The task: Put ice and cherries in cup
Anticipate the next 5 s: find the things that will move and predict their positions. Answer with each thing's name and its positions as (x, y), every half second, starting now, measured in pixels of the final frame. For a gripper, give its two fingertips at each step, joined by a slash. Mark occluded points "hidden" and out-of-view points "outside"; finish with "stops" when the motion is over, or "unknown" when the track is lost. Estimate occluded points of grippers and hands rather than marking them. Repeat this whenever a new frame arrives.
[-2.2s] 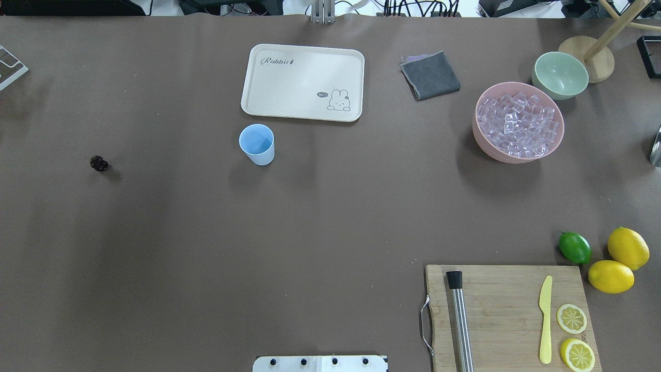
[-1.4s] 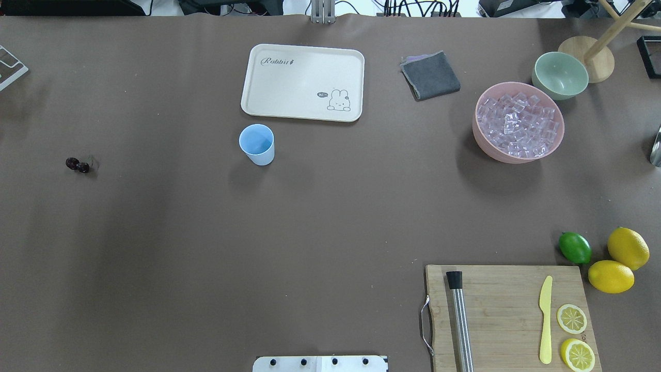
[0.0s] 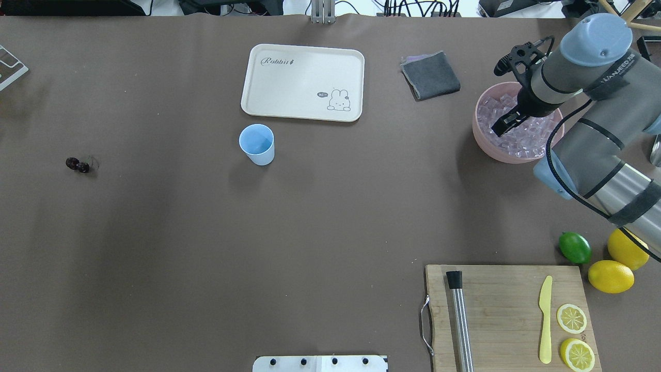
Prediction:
clear ice cube: (502, 133) (502, 133) (501, 130) (483, 116) (449, 98) hidden hidden hidden hidden hidden hidden
robot's right gripper: (497, 134)/(522, 117) (498, 136)/(520, 122) (502, 135)/(510, 129) (501, 118)/(509, 113) (453, 96)/(462, 92) (342, 122)/(352, 120) (272, 152)/(281, 151) (257, 153)/(265, 151) (255, 146)/(260, 145) (328, 157)/(350, 148) (465, 132)/(495, 111)

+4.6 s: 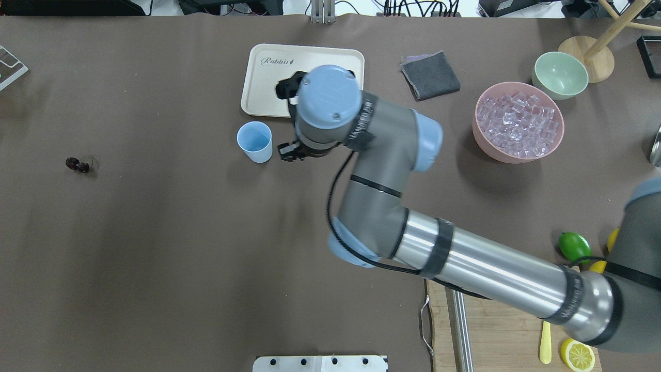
clear ice cube: (494, 132) (494, 132) (494, 132) (494, 132) (492, 133) (493, 126) (439, 114) (319, 129) hidden hidden (255, 145)
robot's right gripper: (343, 155)/(368, 144) (476, 130)/(506, 108) (498, 132)/(525, 108) (502, 132)/(526, 110) (500, 129)/(514, 116) (501, 121)/(509, 114) (473, 103)/(482, 95) (329, 133)/(340, 129) (261, 144)/(272, 141) (250, 138)/(261, 135) (265, 146)/(289, 139)

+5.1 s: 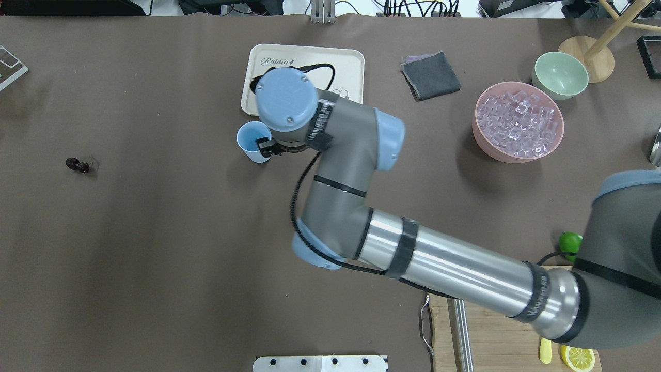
clear ice cube: (500, 144) hidden (500, 144) (500, 144) (500, 144) (498, 146) (497, 146) (457, 98) (336, 121) hidden hidden
robot's right gripper: (284, 149)/(311, 140) (425, 138)/(458, 117) (499, 128)/(528, 105) (507, 131)/(529, 109) (506, 140)/(525, 118) (507, 142)/(520, 127) (505, 137)/(512, 129) (469, 98)/(478, 90) (347, 130)/(359, 124) (240, 153)/(253, 150) (244, 133)/(256, 131)

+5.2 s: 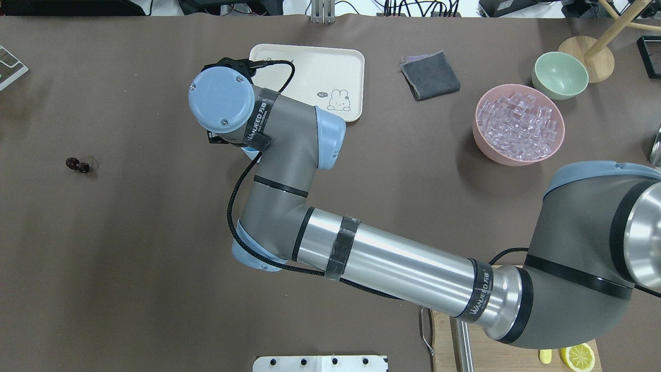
robot's right gripper: (244, 138)/(256, 135) (237, 142)/(252, 139) (240, 139)/(246, 138) (221, 171)/(249, 165) (215, 183)/(251, 186) (214, 182)/(251, 192) (209, 177)/(246, 181) (217, 182)/(251, 180) (224, 184)/(239, 183) (224, 183)/(244, 180) (224, 182)/(249, 178)

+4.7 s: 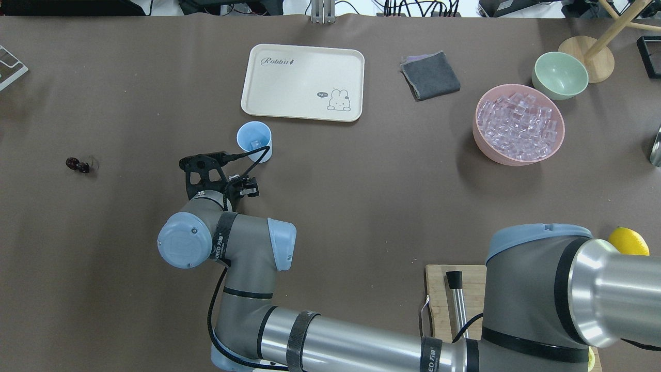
clear ice cube: (234, 180) (234, 180) (234, 179) (222, 168) (210, 157) (222, 134) (244, 120) (254, 122) hidden (256, 141) (256, 141)
robot's left gripper: outside outside outside outside outside outside outside outside outside outside outside/(25, 116)
robot's right gripper: (224, 182)/(246, 179) (224, 182)/(249, 178) (226, 184)/(246, 181) (226, 185)/(236, 183) (195, 173)/(206, 172) (223, 128)/(235, 128) (248, 117)/(260, 116) (246, 129)/(257, 128) (238, 130)/(266, 126) (267, 122)/(309, 118) (431, 100)/(471, 92)

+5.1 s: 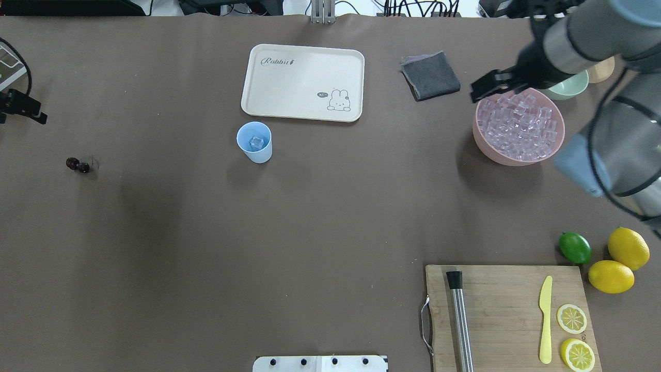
dark cherries: (77, 165) (77, 165) (77, 165) (77, 165) (77, 165) (79, 167) (81, 162) (89, 148) (159, 87) (238, 104) (257, 123)
robot's left gripper: (4, 120)/(42, 120) (44, 133)/(80, 136) (48, 136)/(84, 139) (56, 148)/(91, 151) (60, 158)/(93, 162) (73, 161)/(91, 163) (80, 160)/(89, 161) (89, 126)/(98, 127) (155, 77)/(165, 75) (234, 107)/(243, 103) (246, 122)/(256, 117)
robot's right gripper: (474, 99)/(512, 90) (647, 111)/outside outside outside outside outside stops

